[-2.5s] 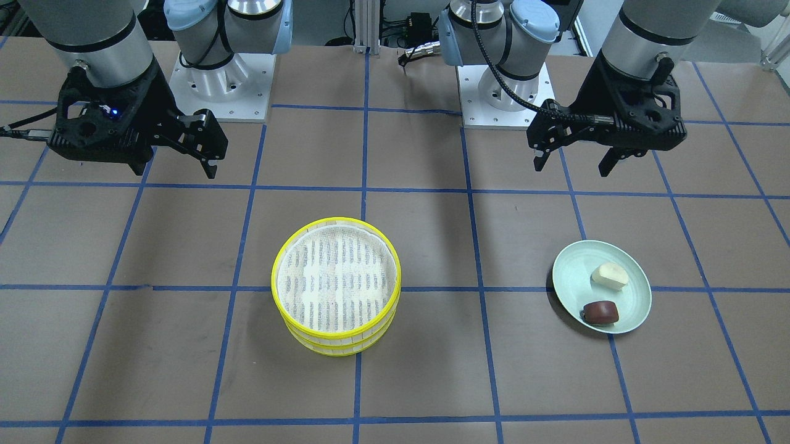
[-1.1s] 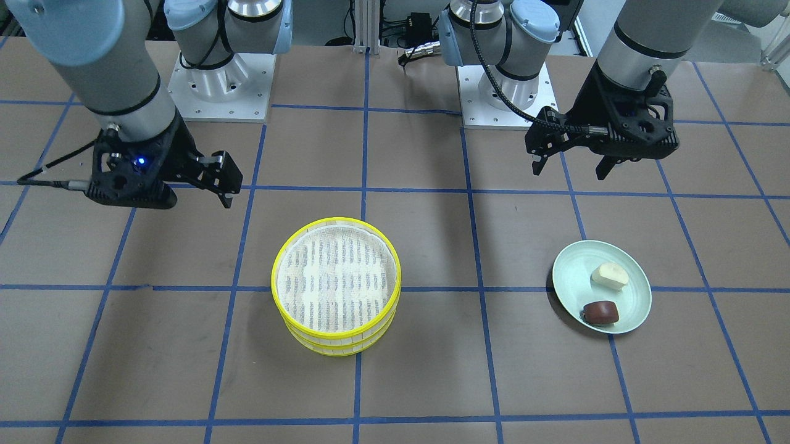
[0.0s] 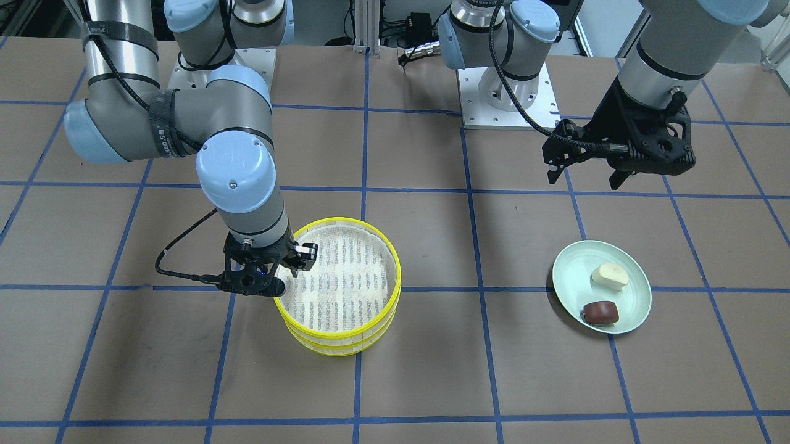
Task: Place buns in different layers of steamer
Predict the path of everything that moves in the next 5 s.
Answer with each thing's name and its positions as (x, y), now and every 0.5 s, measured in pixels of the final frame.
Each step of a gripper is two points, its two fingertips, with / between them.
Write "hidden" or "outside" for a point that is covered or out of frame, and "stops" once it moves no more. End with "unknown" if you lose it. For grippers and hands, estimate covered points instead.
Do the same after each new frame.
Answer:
yellow-rimmed steamer layer: (336, 281) (303, 273) (270, 264) (237, 256) (228, 255) (219, 254) stops
white bun: (610, 275) (610, 275) (610, 275) (610, 275) (610, 275) (610, 275) (610, 275) hidden hidden hidden (415, 268)
robot's left gripper: (610, 186)/(553, 180) (657, 199)/(602, 188) (654, 228)/(605, 213) (648, 259)/(602, 242) (652, 274)/(609, 256) (640, 287)/(600, 270) (624, 287)/(599, 276) (618, 282)/(609, 279) (608, 278)/(601, 277) (523, 273)/(517, 272) (439, 274)/(433, 273)
robot's right gripper: (297, 271)/(263, 267) (282, 270)/(278, 269) (253, 254)/(249, 254) (161, 248)/(156, 248) (150, 247)/(145, 246) stops

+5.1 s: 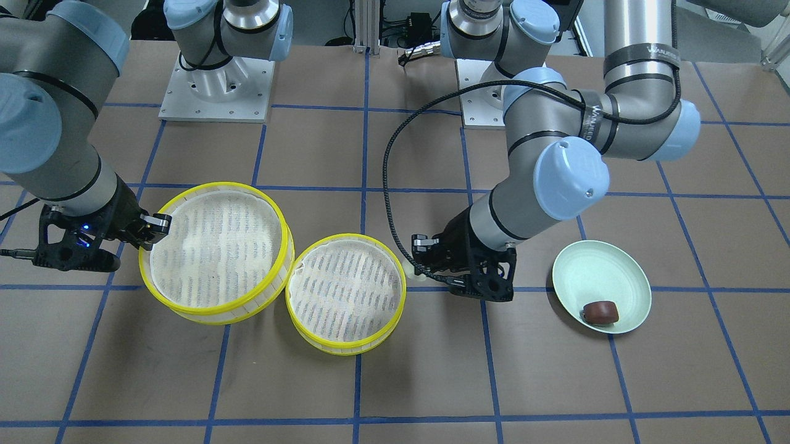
yellow-rimmed steamer layer: (215, 253) (215, 253) (238, 258) (275, 266) (309, 275) (337, 282) (339, 281) (341, 280) (343, 279) stops
white bun: (415, 268) (374, 278) (359, 293) (357, 309) (357, 318) hidden hidden hidden hidden hidden hidden
brown bun: (600, 312) (600, 312) (600, 312) (600, 312) (600, 312) (600, 312) (600, 312) (600, 312) (599, 309) (597, 300) (573, 291)
robot's left gripper: (425, 272)/(418, 271) (375, 275)/(366, 273) (390, 277)/(348, 270) (474, 288)/(426, 281) (591, 282)/(544, 268) (629, 287)/(586, 270) (626, 307)/(583, 291) (618, 318)/(577, 302) (610, 316)/(585, 307) (603, 304)/(593, 301) (586, 288)/(579, 286)
robot's right gripper: (150, 244)/(145, 244) (149, 244)/(145, 244) (150, 244)/(145, 244) (183, 249)/(178, 249) (256, 267)/(252, 266) (274, 270)/(270, 270) (278, 270)/(274, 269) (278, 269)/(274, 269) (281, 270)/(276, 269) (285, 268)/(281, 267) (289, 266)/(284, 264)

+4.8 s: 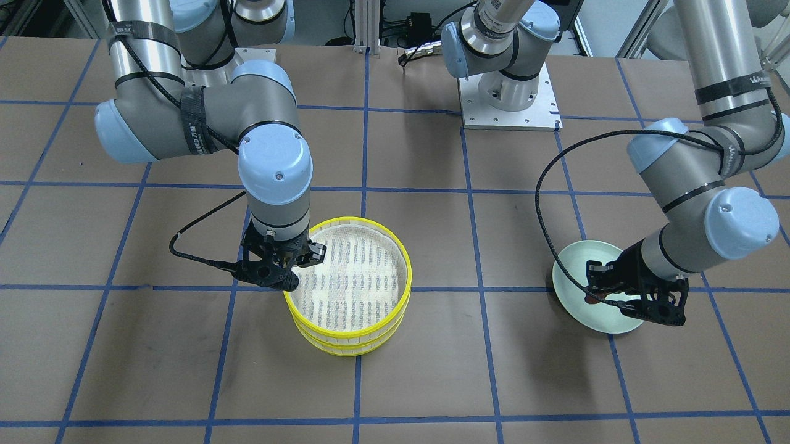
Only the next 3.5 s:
brown bun: (596, 295) (534, 284) (472, 273) (426, 285) (384, 301) (344, 317) stops
robot's left gripper: (598, 292)/(589, 290) (549, 281)/(542, 281) (476, 269)/(469, 269) (396, 261)/(388, 261) (388, 259)/(353, 256) (441, 260)/(391, 256) (551, 230)/(495, 225) (599, 180)/(539, 176)
robot's right gripper: (288, 266)/(284, 265) (300, 267)/(269, 260) (276, 236)/(218, 223) (241, 211)/(180, 199) (233, 210)/(171, 196) (237, 209)/(176, 196) stops

